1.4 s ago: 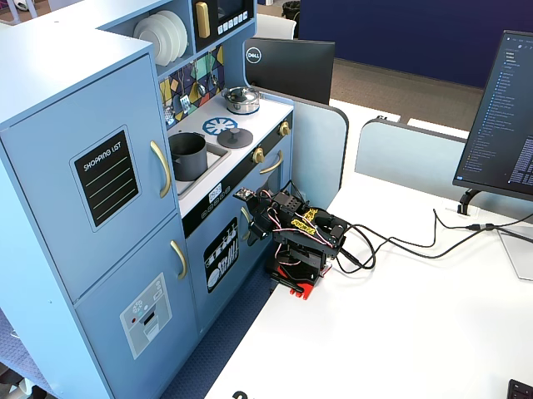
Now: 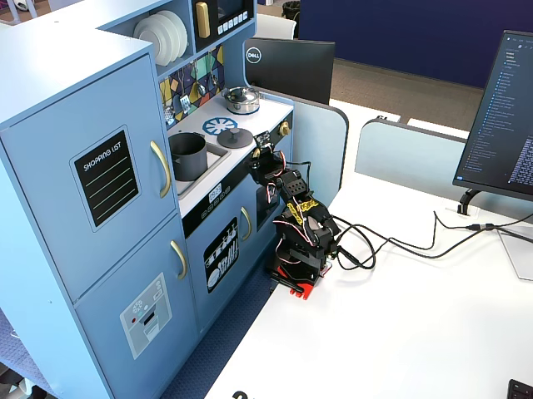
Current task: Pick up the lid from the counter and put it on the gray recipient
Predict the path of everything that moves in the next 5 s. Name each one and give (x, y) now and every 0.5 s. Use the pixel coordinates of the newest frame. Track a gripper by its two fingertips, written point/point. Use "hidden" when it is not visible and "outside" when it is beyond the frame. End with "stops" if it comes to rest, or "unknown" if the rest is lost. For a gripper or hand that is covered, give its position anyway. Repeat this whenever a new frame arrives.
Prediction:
gray round lid: (235, 138) (235, 138) (235, 138) (235, 138) (237, 137) (235, 133) (221, 121) (198, 127) (186, 139) (184, 142) (184, 143)
black robot gripper: (247, 165)/(252, 164) (237, 151)/(251, 147) (230, 142)/(249, 136) (229, 138)/(246, 133) (231, 135)/(243, 131) (230, 129)/(238, 127) (217, 118)/(224, 114) (194, 123)/(199, 119) (181, 135)/(186, 131) (177, 139)/(181, 134) (177, 141)/(181, 134)

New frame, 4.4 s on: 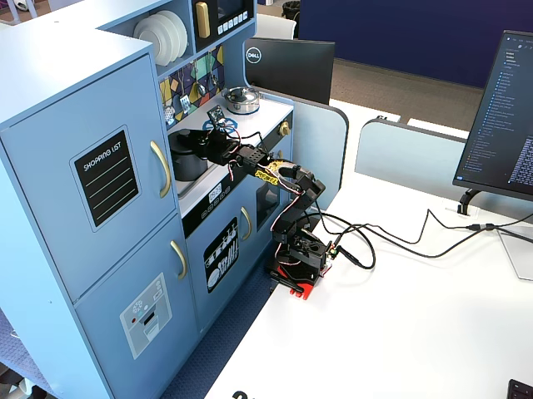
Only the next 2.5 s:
black robot gripper: (177, 139)/(182, 134) (177, 141)/(181, 134) (177, 142)/(181, 134) (173, 146)/(187, 132) (208, 166)/(223, 152) (234, 212)/(240, 204)

